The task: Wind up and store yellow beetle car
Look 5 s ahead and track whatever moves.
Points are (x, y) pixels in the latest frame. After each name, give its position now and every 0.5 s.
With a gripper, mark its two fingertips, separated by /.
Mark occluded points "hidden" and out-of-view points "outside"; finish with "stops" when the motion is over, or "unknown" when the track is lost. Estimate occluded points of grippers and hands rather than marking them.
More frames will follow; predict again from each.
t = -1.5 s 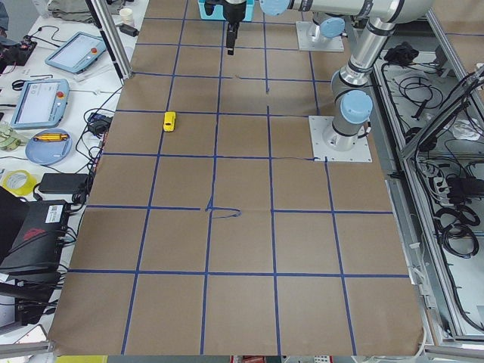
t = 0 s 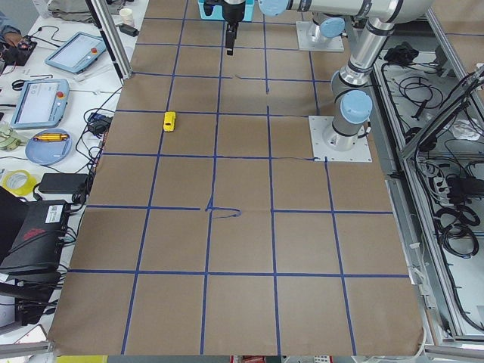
robot's left gripper: (231, 55)/(234, 40) (231, 55)/(234, 40) (231, 55)/(234, 40) (229, 55)/(232, 40) (203, 64)/(214, 52) (174, 83)/(194, 77) (161, 102)/(182, 101) (160, 113)/(179, 113) (161, 119)/(179, 118) stops

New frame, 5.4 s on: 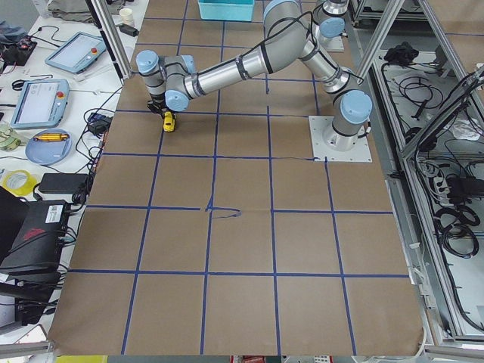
yellow beetle toy car: (169, 122) (168, 122) (167, 122) (167, 122) (167, 123) (167, 124) (167, 126) (166, 127) (166, 128) stops
robot's left gripper: (164, 118)/(174, 118) (165, 119)/(173, 118) (163, 119)/(171, 118) (164, 119)/(172, 119) (164, 120)/(172, 120) (163, 121)/(171, 121) (163, 122)/(171, 122) (163, 124)/(171, 124) (162, 125)/(170, 125) (162, 127)/(170, 127) (162, 129)/(170, 129)

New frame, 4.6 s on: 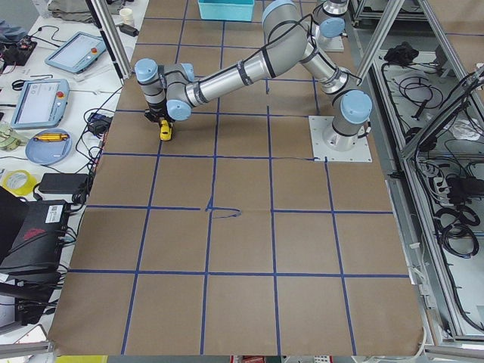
yellow beetle toy car: (166, 130) (165, 132) (165, 134) (165, 135) (165, 137) (166, 138) (167, 132) (167, 126) (171, 105) (177, 68) (178, 62)
robot's left gripper: (162, 127)/(170, 127) (161, 129)/(169, 129) (161, 131)/(169, 131) (161, 132)/(169, 132) (161, 134)/(169, 134) (162, 136)/(170, 136) (161, 136)/(171, 136) (155, 134)/(175, 134) (155, 133)/(175, 133) (156, 127)/(176, 127) (171, 107)/(192, 104)

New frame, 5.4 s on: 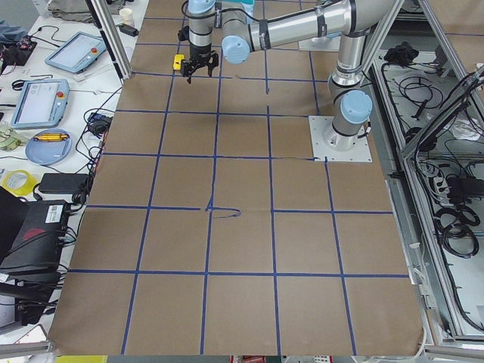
robot's left gripper: (189, 84)/(208, 78) (219, 68)/(231, 57) (238, 61)/(242, 46) (240, 57)/(242, 42) stops
robot's right gripper: outside (218, 15)/(209, 5) (209, 29)/(194, 21) (200, 44)/(185, 38) (190, 53)/(174, 48) (190, 61)/(175, 56) (189, 64)/(174, 60) (186, 65)/(178, 62) (193, 39)/(185, 37) outside outside

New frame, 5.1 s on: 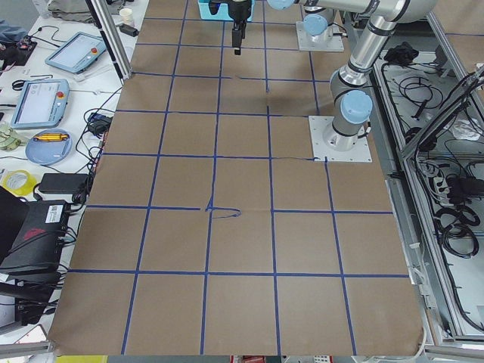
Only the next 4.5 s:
robot's right gripper: outside outside (231, 5)/(224, 6) (233, 2)/(220, 3) outside outside outside (230, 1)/outside outside outside

